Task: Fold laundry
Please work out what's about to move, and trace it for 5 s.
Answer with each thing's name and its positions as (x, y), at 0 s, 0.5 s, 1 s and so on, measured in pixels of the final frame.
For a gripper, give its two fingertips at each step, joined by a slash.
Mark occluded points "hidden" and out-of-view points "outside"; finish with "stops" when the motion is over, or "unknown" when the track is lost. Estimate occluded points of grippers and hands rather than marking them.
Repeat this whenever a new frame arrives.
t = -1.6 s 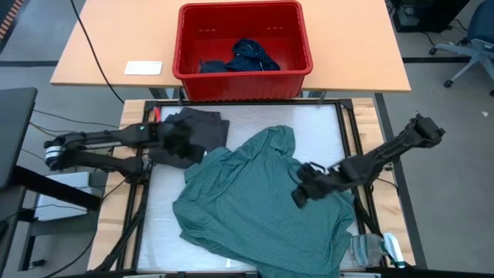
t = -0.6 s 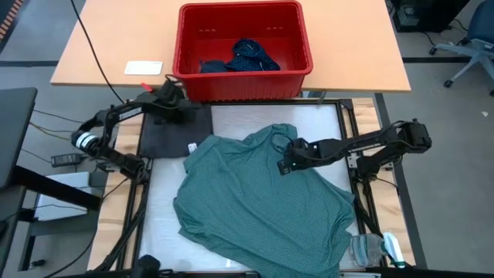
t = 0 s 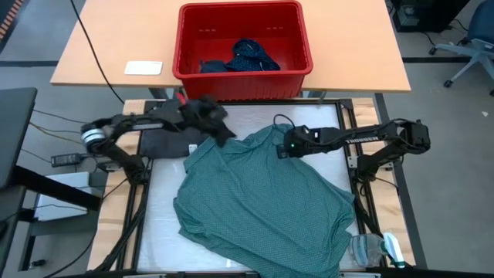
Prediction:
green patterned shirt: (264, 204) (263, 200) (263, 195) (266, 190) (272, 185) (272, 185) (272, 187) (266, 196) (260, 210) (263, 209) (266, 205)
robot's left gripper: (237, 136)/(237, 137) (226, 138)/(226, 139) (207, 126)/(207, 126) (199, 121)/(199, 122) (193, 127)/(193, 127) (183, 169)/(188, 172) (180, 192)/(186, 194) (180, 223)/(180, 223) (178, 240)/(179, 240) (207, 205)/(208, 205) (185, 214)/(187, 214)
robot's right gripper: (287, 151)/(288, 151) (289, 160)/(289, 160) (307, 171)/(307, 171) (325, 148)/(326, 148) (303, 153)/(306, 152) (296, 189)/(299, 187) (312, 210)/(315, 208) (293, 211)/(293, 210) (318, 236)/(318, 235) (310, 210)/(311, 209) (310, 198)/(310, 198)

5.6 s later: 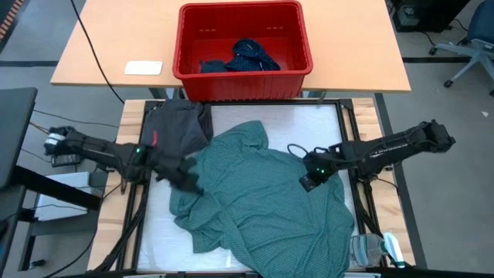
green patterned shirt: (265, 205) (265, 205) (266, 205) (266, 205) (266, 205) (266, 205) (261, 204) (261, 202) (265, 191) stops
dark gray folded garment: (175, 130) (175, 130) (188, 135) (184, 135) (180, 136) (177, 136) stops
robot's left gripper: (203, 194)/(205, 194) (223, 144)/(226, 145) (242, 139)/(244, 142) (211, 140)/(213, 144) (214, 130)/(216, 134) (247, 126)/(249, 130) (215, 137)/(218, 141) (211, 134)/(214, 138) (208, 135)/(211, 138) (206, 139)/(207, 144) (204, 208)/(200, 214)
robot's right gripper: (307, 185)/(308, 185) (306, 177)/(306, 176) (323, 171)/(324, 171) (321, 172)/(322, 172) (320, 180)/(320, 180) (317, 177)/(317, 177) (327, 167)/(327, 167) (315, 160)/(315, 160) (320, 138)/(321, 138) (293, 149)/(296, 146) (290, 206)/(291, 200)

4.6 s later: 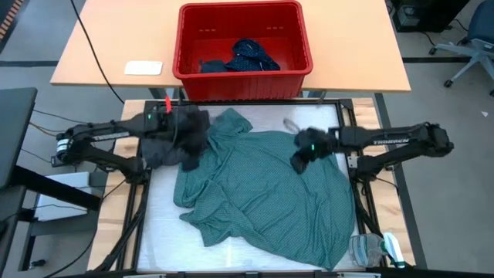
green patterned shirt: (266, 188) (266, 188) (266, 188) (266, 189) (266, 193) (263, 192) (263, 182) (264, 179) stops
robot's left gripper: (203, 151)/(204, 157) (203, 216)/(199, 224) (209, 220)/(203, 232) (209, 229)/(208, 234) (207, 249)/(207, 249) (212, 243)/(212, 243) (219, 175)/(219, 175) (213, 146)/(214, 151) (211, 147)/(213, 155) (192, 190)/(195, 198) (196, 194)/(200, 201)
robot's right gripper: (290, 161)/(293, 157) (293, 215)/(294, 209) (308, 246)/(306, 232) (321, 261)/(318, 247) (325, 259)/(323, 253) (335, 254)/(335, 253) (334, 200)/(334, 200) (324, 181)/(328, 177) (311, 190)/(315, 185) (312, 203)/(315, 198) (313, 207)/(317, 202)

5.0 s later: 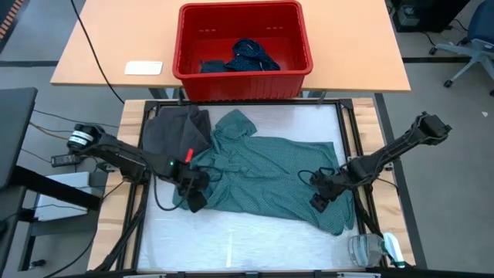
green patterned shirt: (265, 177) (263, 179) (262, 192) (261, 199) stops
robot's left gripper: (196, 194)/(200, 201) (189, 206)/(189, 206) (169, 227)/(169, 227) (170, 234)/(172, 235) (172, 208)/(178, 212) (184, 190)/(187, 197) (199, 187)/(199, 193) (199, 184)/(199, 190) (201, 174)/(201, 181) (204, 172)/(205, 179) (207, 180)/(207, 181)
robot's right gripper: (313, 207)/(317, 202) (327, 207)/(328, 206) (332, 218)/(333, 217) (320, 223)/(322, 218) (282, 207)/(282, 201) (227, 193)/(229, 184) (217, 203)/(218, 195) (218, 201)/(219, 199) (230, 183)/(230, 183) (234, 184)/(234, 184) (236, 181)/(236, 181)

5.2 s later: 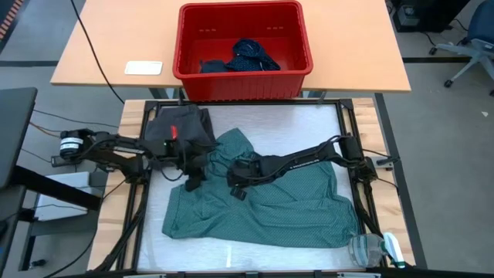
robot's left gripper: (206, 180)/(206, 180) (206, 168)/(206, 168) (206, 171)/(206, 171) (207, 171)/(207, 171) (209, 171)/(209, 171) (207, 170)/(207, 170) (204, 168)/(204, 168) (208, 164)/(208, 164) (197, 217)/(197, 217) (194, 230)/(195, 234) (215, 199)/(217, 206)
robot's right gripper: (240, 176)/(240, 176) (244, 185)/(246, 183) (242, 179)/(249, 176) (237, 180)/(243, 180) (238, 183)/(244, 184) (241, 179)/(242, 179) (248, 183)/(248, 183) (247, 171)/(247, 171) (251, 216)/(251, 216) (253, 237)/(254, 233) (240, 210)/(242, 206)

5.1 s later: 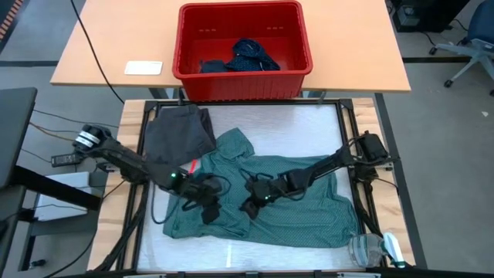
green patterned shirt: (261, 198) (262, 195) (262, 195) (262, 196) (262, 197) (263, 197) (263, 197) (262, 197) (261, 198) (259, 205) (256, 212)
robot's left gripper: (219, 201)/(221, 208) (200, 197)/(203, 204) (206, 204)/(207, 211) (202, 226)/(203, 234) (189, 214)/(192, 221) (210, 213)/(212, 220) (214, 197)/(217, 203) (210, 203)/(212, 211) (192, 215)/(194, 222) (181, 230)/(184, 237) (198, 222)/(200, 230)
robot's right gripper: (240, 211)/(243, 206) (251, 206)/(254, 202) (245, 203)/(248, 201) (239, 222)/(241, 219) (247, 237)/(248, 233) (246, 219)/(248, 215) (248, 198)/(250, 195) (255, 214)/(257, 211) (251, 223)/(252, 220) (279, 234)/(281, 230) (300, 240)/(301, 237)

